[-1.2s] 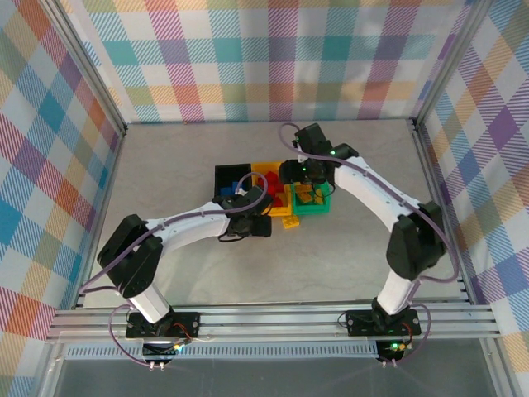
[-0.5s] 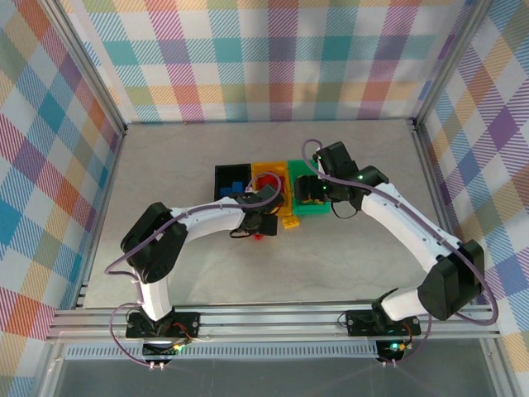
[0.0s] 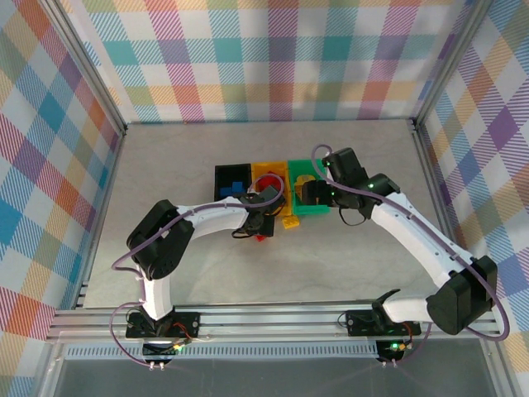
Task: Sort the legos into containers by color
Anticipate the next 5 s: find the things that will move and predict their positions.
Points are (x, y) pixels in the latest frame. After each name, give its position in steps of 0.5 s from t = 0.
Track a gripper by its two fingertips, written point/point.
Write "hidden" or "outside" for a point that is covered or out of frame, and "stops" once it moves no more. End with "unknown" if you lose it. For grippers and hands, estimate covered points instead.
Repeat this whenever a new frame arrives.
red lego brick: (260, 237) (256, 241) (260, 237) (271, 211) (274, 195) (272, 184) (271, 178) stops
robot's left gripper: (248, 227)/(266, 229) (253, 229)/(262, 230) (257, 226)/(265, 227) (265, 206)/(273, 207) (264, 175)/(272, 176) (258, 170)/(273, 170) (239, 175)/(258, 175) (219, 186)/(240, 185) (214, 186)/(236, 184) stops
robot's right gripper: (308, 194)/(334, 193) (312, 195)/(338, 196) (314, 199)/(340, 199) (315, 207)/(340, 207) (306, 223)/(331, 223) (297, 227)/(322, 226) (290, 229)/(314, 227) (282, 227)/(305, 223) (282, 226)/(301, 223) (283, 224)/(297, 222) (288, 224)/(300, 221)

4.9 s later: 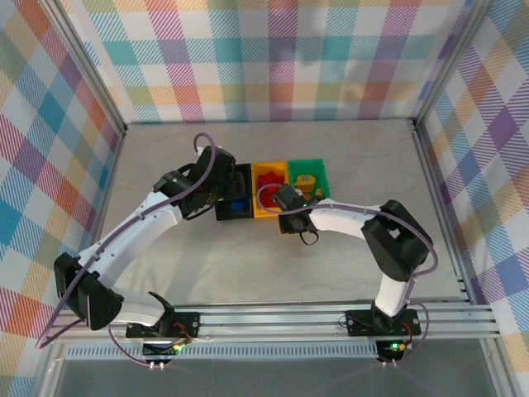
yellow lego brick: (292, 228) hidden hidden hidden (312, 175) stops
robot's left gripper: (214, 186)/(236, 183) (213, 190)/(235, 187) (212, 190)/(235, 187) (211, 192)/(234, 189) (209, 191)/(234, 188) (204, 181)/(235, 181) (185, 167)/(219, 164) (146, 178)/(180, 169) (148, 201)/(177, 193) (163, 210)/(191, 205) (169, 196)/(197, 193)
robot's right gripper: (286, 225)/(298, 222) (293, 208)/(307, 206) (308, 181)/(321, 180) (304, 172)/(316, 172) (303, 169)/(322, 168) (305, 167)/(334, 164) (329, 161)/(360, 161) (347, 175)/(379, 177) (356, 180)/(389, 182) (349, 186)/(381, 184) (344, 198)/(372, 194)

